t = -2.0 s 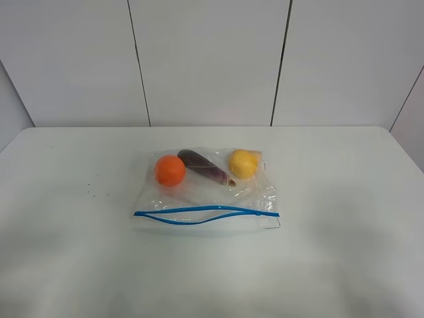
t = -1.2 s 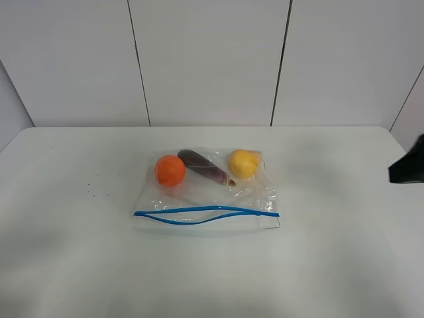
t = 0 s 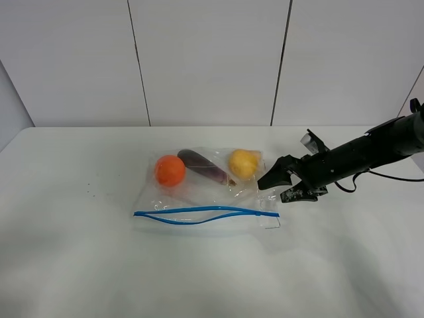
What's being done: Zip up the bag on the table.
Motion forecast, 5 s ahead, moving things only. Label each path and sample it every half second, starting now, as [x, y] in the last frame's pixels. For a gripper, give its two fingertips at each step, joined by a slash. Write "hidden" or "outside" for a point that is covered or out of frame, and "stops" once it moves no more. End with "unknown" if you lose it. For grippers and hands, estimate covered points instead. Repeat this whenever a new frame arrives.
clear zip bag with blue zipper and produce: [207, 187] [207, 187] [207, 187] [206, 187] [206, 187] [205, 185] [203, 183] [202, 181] [201, 174] [200, 169] [200, 169]
right gripper: [258, 187]/[282, 200] [253, 199]/[273, 208] [251, 202]/[262, 209] [253, 203]/[260, 208] [253, 202]/[260, 208] [252, 200]/[259, 206] [251, 197]/[256, 202] [250, 195]/[253, 199] [250, 185]/[252, 190] [250, 177]/[252, 183] [250, 177]/[252, 182]

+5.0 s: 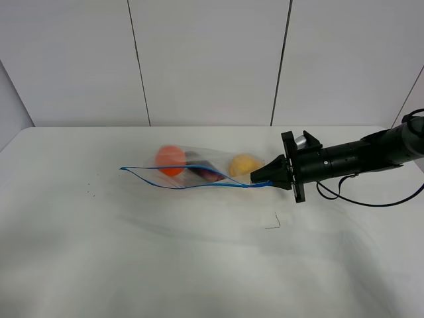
left gripper: outside outside outside [56, 70]/[69, 115] [144, 100]/[149, 143] [224, 144]/[221, 179] [249, 170]/[242, 197] [249, 173]/[246, 194] [249, 176]/[249, 192] [249, 178]/[249, 189] [249, 179]/[249, 188]

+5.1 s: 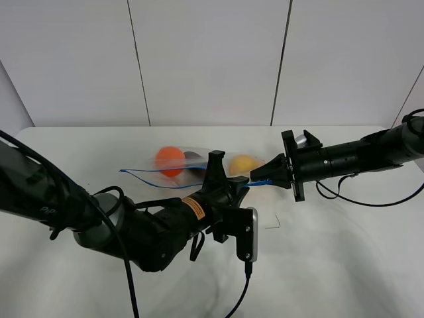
left gripper: [249, 179]/[249, 188] [253, 181]/[253, 190] [250, 179]/[250, 188] [242, 178]/[242, 185] [208, 173]/[209, 178] [175, 167]/[176, 172] [141, 157]/[142, 162] [139, 156]/[142, 162] [124, 156]/[128, 169] [110, 153]/[118, 170] [102, 140]/[111, 158]

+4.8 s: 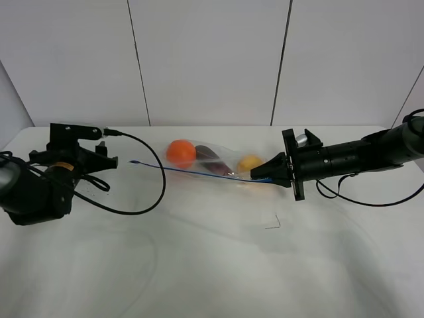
clear zip bag with blue zipper and produce: [202, 164] [202, 164] [202, 164] [202, 164] [202, 164] [202, 165] [202, 166] [202, 168] [202, 168] [204, 174] [206, 183]
left gripper: [105, 146]/[117, 162] [99, 135]/[104, 153] [81, 153]/[46, 158] [62, 172]/[20, 177] [15, 234]/[0, 237] outside outside outside outside outside outside
right gripper: [250, 174]/[252, 179] [250, 174]/[252, 179] [250, 174]/[252, 179] [250, 174]/[252, 179] [250, 175]/[252, 180] [251, 176]/[253, 181] [251, 177]/[253, 182] [251, 179]/[253, 184] [251, 180]/[253, 185] [253, 173]/[267, 192] [279, 161]/[309, 177]

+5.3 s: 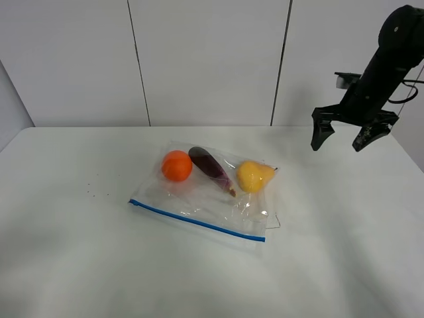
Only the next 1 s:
right gripper: [315, 150]/[356, 150] [345, 182]/[397, 180] [381, 247]/[422, 249]

